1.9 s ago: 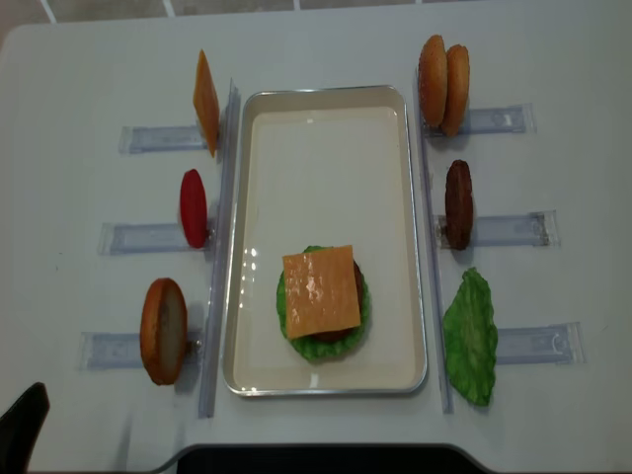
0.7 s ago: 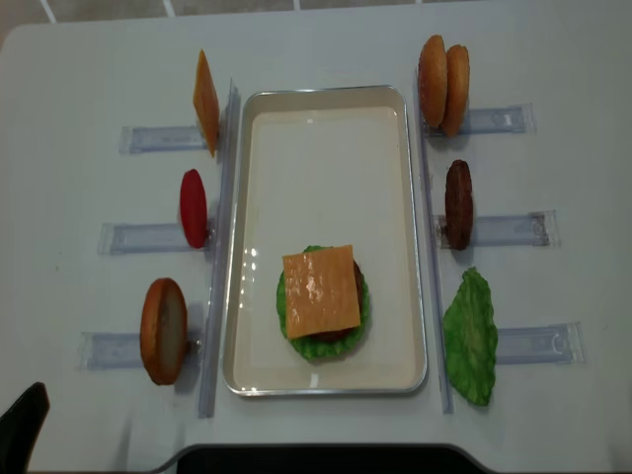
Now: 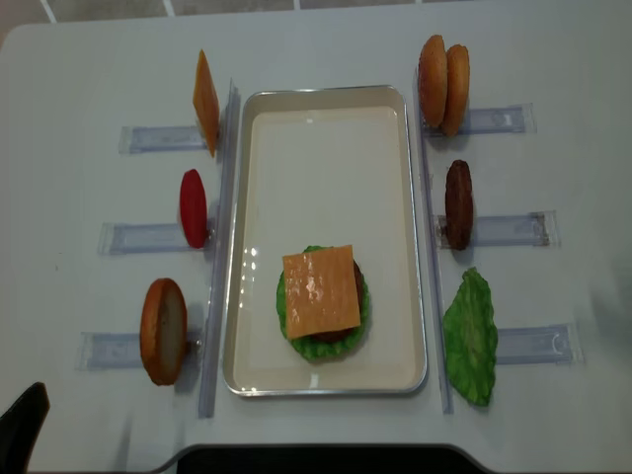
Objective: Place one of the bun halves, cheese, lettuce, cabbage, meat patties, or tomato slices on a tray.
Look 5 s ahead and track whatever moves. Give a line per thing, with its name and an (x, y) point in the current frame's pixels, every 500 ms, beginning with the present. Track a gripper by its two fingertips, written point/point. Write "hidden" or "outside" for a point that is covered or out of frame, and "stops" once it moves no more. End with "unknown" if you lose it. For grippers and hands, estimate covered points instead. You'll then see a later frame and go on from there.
right gripper: outside (618, 86)/(630, 83) (598, 20)/(630, 17) outside outside (439, 11)/(485, 8) outside (423, 51)/(465, 47) (409, 46)/(450, 46) (407, 67)/(449, 65) (415, 72)/(449, 68)

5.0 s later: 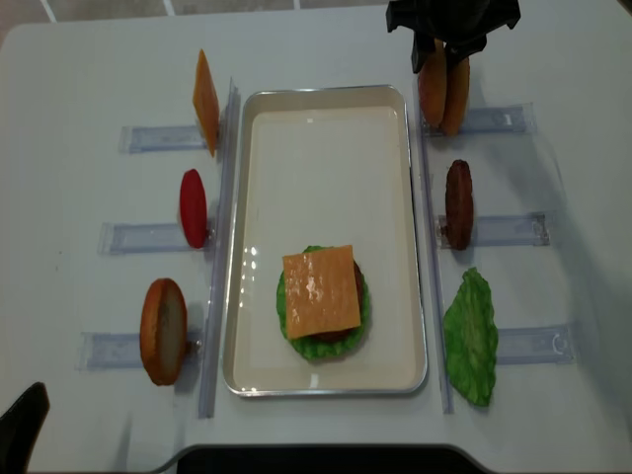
sesame top bun: (433, 81) (433, 81) (433, 81) (429, 56) (426, 30) (410, 47) (378, 118) (333, 218) (305, 271) (309, 270) (311, 275)
right gripper: (415, 72)/(449, 68) (419, 76)/(448, 68) (420, 77)/(448, 69) outside outside outside (362, 122)/(383, 129) (326, 206)/(347, 211) (297, 262)/(318, 265) (302, 256)/(323, 260) (304, 259)/(325, 263)

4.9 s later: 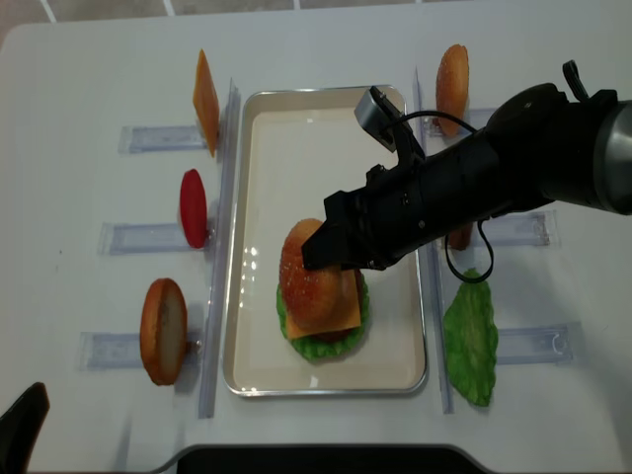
sesame top bun: (311, 274) (309, 278) (307, 282) (308, 282) (309, 282) (310, 282) (314, 284) (321, 285) stops
right gripper: (304, 258)/(325, 262) (302, 263)/(324, 267) (301, 267)/(323, 271) (302, 268)/(323, 272) (303, 268)/(326, 273) (305, 267)/(333, 275) (308, 269)/(341, 278) (313, 272)/(350, 280) (321, 269)/(361, 275) (354, 230)/(398, 232) (411, 162)/(460, 160)

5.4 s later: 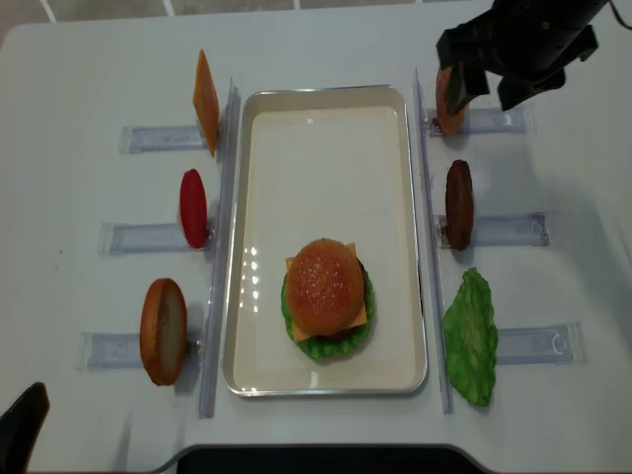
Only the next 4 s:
right gripper: (451, 113)/(504, 109) (540, 107)/(598, 104) (591, 130)/(629, 128) outside outside outside outside outside outside

